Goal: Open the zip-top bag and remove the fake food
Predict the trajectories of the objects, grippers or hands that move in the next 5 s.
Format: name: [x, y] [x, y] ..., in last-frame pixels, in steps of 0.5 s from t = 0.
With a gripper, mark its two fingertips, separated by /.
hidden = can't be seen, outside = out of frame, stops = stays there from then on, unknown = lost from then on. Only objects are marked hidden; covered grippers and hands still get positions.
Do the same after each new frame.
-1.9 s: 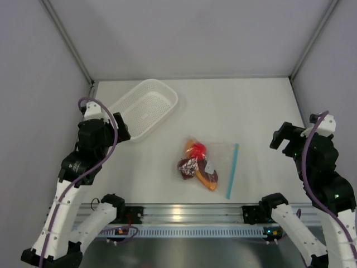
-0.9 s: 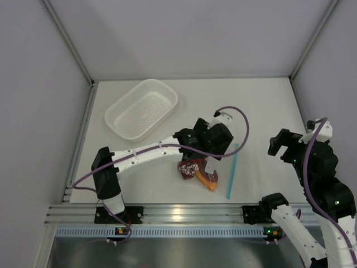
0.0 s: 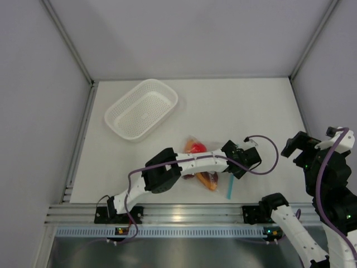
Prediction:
clear zip-top bag with blue seal: [208, 167] [208, 167] [208, 166] [205, 164] [204, 160] [204, 160] [204, 160] [205, 160] [206, 158] [207, 142] [209, 148]
brown and orange fake meat slab: [202, 166] [202, 166] [202, 166] [201, 165] [199, 165] [199, 165] [199, 165] [199, 165] [200, 163] [200, 146] [204, 151]
dark purple fake fruit: [187, 169] [187, 169] [188, 169] [188, 170] [189, 172] [190, 173] [190, 173] [190, 173] [190, 174] [190, 161] [193, 165]
robot's left gripper: [220, 157]/[234, 170] [224, 159]/[237, 169] [228, 161]/[237, 168] [222, 156]/[236, 166] [208, 137]/[223, 146] [199, 126]/[214, 131] [200, 135]/[212, 138] [206, 140]/[207, 140] [206, 138]/[206, 138] [209, 124]/[210, 124] [211, 133]/[211, 133]
robot's right gripper: [290, 139]/[317, 149] [289, 139]/[316, 149] [288, 139]/[315, 148] [288, 139]/[314, 148] [286, 140]/[313, 148] [280, 141]/[306, 148] [275, 141]/[301, 146] [273, 140]/[299, 145] [264, 143]/[288, 147] [245, 143]/[265, 142] [226, 145]/[240, 139]

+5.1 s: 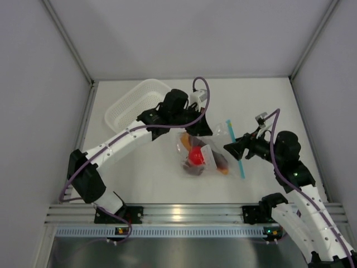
clear zip-top bag with blue seal: [210, 151] [210, 147] [210, 147] [220, 149] [220, 153] [220, 156] [220, 158] [218, 158] [212, 158] [212, 158] [209, 158]
brown and orange fake meat slab: [205, 153] [206, 149] [205, 152] [217, 153] [220, 157] [218, 158] [216, 160] [215, 161] [208, 158] [209, 159] [205, 158]
red fake apple: [197, 156] [198, 151] [196, 155] [203, 157] [200, 157] [199, 161] [199, 166] [199, 169] [196, 170] stops
dark purple fake fruit: [194, 166] [195, 160] [194, 165] [211, 165] [213, 169] [214, 172] [215, 175] [214, 175] [209, 173] [209, 174] [206, 173]
robot's left gripper: [212, 134]/[212, 134] [213, 132]/[213, 132] [210, 133]/[210, 133] [199, 134]/[205, 139] [201, 127]/[208, 140] [209, 127]/[211, 138] [211, 137]/[211, 138] [210, 138]/[210, 138] [208, 138]/[208, 138] stops
robot's right gripper: [224, 145]/[234, 140] [224, 142]/[226, 140] [225, 137]/[225, 137] [225, 134]/[225, 134] [223, 142]/[223, 142] [223, 145]/[223, 145] [223, 146]/[223, 145] [220, 143]/[222, 140] [205, 138]/[206, 133] [204, 137]/[205, 134] [206, 135]/[207, 132]

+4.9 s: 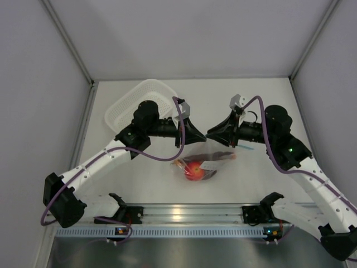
clear zip-top bag with blue seal: [209, 158] [210, 156] [212, 149] [205, 140] [205, 144] [209, 150] [211, 154] [211, 156] stops
brown and orange fake meat slab: [205, 158] [206, 157] [209, 155] [208, 148] [207, 150] [210, 155] [210, 157] [209, 159] [207, 158] stops
red fake apple: [194, 171] [194, 168] [192, 159] [192, 152] [192, 156] [194, 164] [195, 170] [196, 173] [192, 171] [190, 170] [191, 168]
dark purple fake fruit: [206, 173] [207, 172] [208, 169] [210, 163] [210, 167] [213, 170] [215, 173] [216, 173] [212, 173] stops
robot's left gripper: [206, 138]/[206, 139] [206, 138]/[206, 138] [200, 123]/[200, 123] [185, 112]/[185, 112] [182, 116]/[182, 116] [190, 125]/[191, 125] [196, 133]/[196, 133] [196, 137]/[196, 137] [197, 135]/[197, 135] [200, 134]/[200, 134] [203, 135]/[203, 135]
robot's right gripper: [206, 134]/[207, 131] [207, 135]/[207, 134] [217, 135]/[218, 134] [231, 144]/[232, 143] [232, 149]/[233, 148] [232, 150]/[240, 145] [228, 135]/[239, 129] [220, 136]/[230, 130] [217, 140]/[227, 134] [217, 142]/[227, 136] [219, 139]/[230, 130]

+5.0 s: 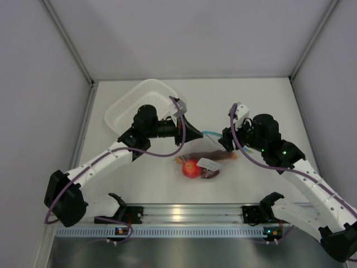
clear zip-top bag with blue seal: [209, 155] [206, 144] [210, 142] [215, 143] [213, 143] [210, 142] [205, 140] [199, 139] [197, 139] [195, 142] [191, 146]
brown and orange fake meat slab: [206, 156] [203, 149] [212, 151] [215, 151] [215, 151] [212, 149] [206, 143] [198, 145] [197, 147] [197, 148] [194, 151]
red fake apple: [191, 168] [188, 156] [200, 144] [197, 147] [197, 147] [195, 144] [187, 139] [181, 137] [181, 137] [180, 138] [177, 138]
dark purple fake fruit: [210, 171] [204, 164] [204, 163] [207, 164] [206, 164] [203, 161] [196, 156] [188, 155] [187, 155] [185, 156] [180, 155]
robot's left gripper: [203, 135]/[203, 135] [204, 120]/[204, 121] [209, 114]/[210, 115] [199, 117]/[212, 120] [209, 127]/[220, 128] [203, 125]/[204, 125] [189, 122]/[190, 122] [192, 122]/[192, 122] [192, 124]/[193, 124] [190, 128]/[190, 128] [188, 130]/[189, 130]
robot's right gripper: [219, 139]/[230, 130] [218, 139]/[218, 139] [219, 135]/[219, 135] [226, 134]/[226, 134] [226, 133]/[226, 133] [235, 133]/[235, 133] [233, 133]/[234, 133] [223, 128]/[227, 127] [206, 137]/[209, 136] [201, 143]/[205, 142] [195, 150]/[202, 148]

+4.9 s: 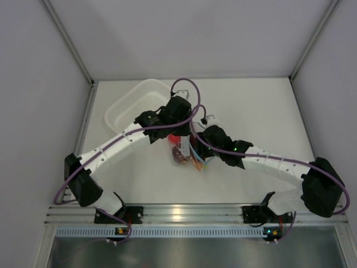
clear zip-top bag with blue seal: [191, 146] [190, 151] [181, 152] [179, 150] [184, 140] [182, 129] [181, 132] [181, 131] [186, 147] [188, 151] [189, 153]
brown and orange fake meat slab: [194, 150] [191, 155] [183, 156] [180, 155] [187, 144] [187, 133] [188, 133] [186, 129] [191, 150] [193, 155] [195, 158]
red fake apple: [176, 138] [179, 142] [170, 145] [166, 145] hidden hidden [164, 132] [164, 132] [167, 147] [168, 149] [167, 153]
dark purple fake fruit: [180, 155] [177, 154] [166, 156] [164, 158] [173, 151] [172, 143] [174, 145] [171, 144] [177, 164] [177, 166] [178, 170]
robot's left gripper: [189, 130]/[189, 130] [187, 134]/[187, 134] [184, 134]/[184, 134] [180, 132]/[181, 132] [185, 132]/[185, 132] [180, 119]/[180, 119] [185, 127]/[186, 127] [184, 130]/[184, 130] [186, 130]/[186, 130] [188, 137]/[188, 137] [193, 142]/[193, 142]
robot's right gripper: [195, 150]/[202, 148] [197, 159]/[206, 157] [189, 162]/[194, 161] [189, 158]/[190, 158] [194, 143]/[195, 143] [196, 133]/[196, 132] [194, 136]/[194, 136] [195, 128]/[196, 128] [198, 149]/[199, 149] [199, 152]/[204, 151] [196, 151]/[201, 149]

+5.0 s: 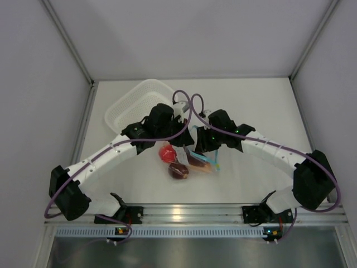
clear zip-top bag with blue seal: [189, 153] [186, 159] [186, 159] [185, 156] [182, 152] [180, 150] [179, 145] [178, 149] [169, 154] [156, 157] [143, 163]
brown and orange fake meat slab: [195, 158] [189, 164] [188, 163] [189, 146] [195, 148] [205, 153] [214, 156] [218, 132] [187, 103] [159, 92] [143, 107]
red fake apple: [167, 153] [166, 153] [166, 154] hidden hidden hidden [163, 141] hidden [156, 150] [147, 156] [132, 162]
dark purple fake fruit: [178, 170] [171, 171] [169, 171] [165, 163] [164, 159] [164, 158] [163, 156] [162, 157] [159, 167] [156, 172] [142, 179]
robot's left gripper: [193, 142]/[193, 142] [193, 144]/[193, 145] [193, 145]/[194, 145] [197, 150]/[197, 150] [191, 142]/[191, 142] [185, 136]/[185, 136] [175, 132]/[176, 131] [175, 136]/[175, 136] [161, 142]/[161, 141] [144, 145]/[145, 145] [129, 151]/[130, 150]
robot's right gripper: [196, 150]/[201, 149] [199, 168]/[203, 166] [199, 168]/[199, 168] [199, 148]/[199, 147] [206, 151]/[207, 150] [219, 157]/[219, 156] [232, 161]/[233, 161] [240, 145]/[241, 144] [202, 111]/[203, 111] [168, 100]/[168, 100] [135, 106]/[150, 109]

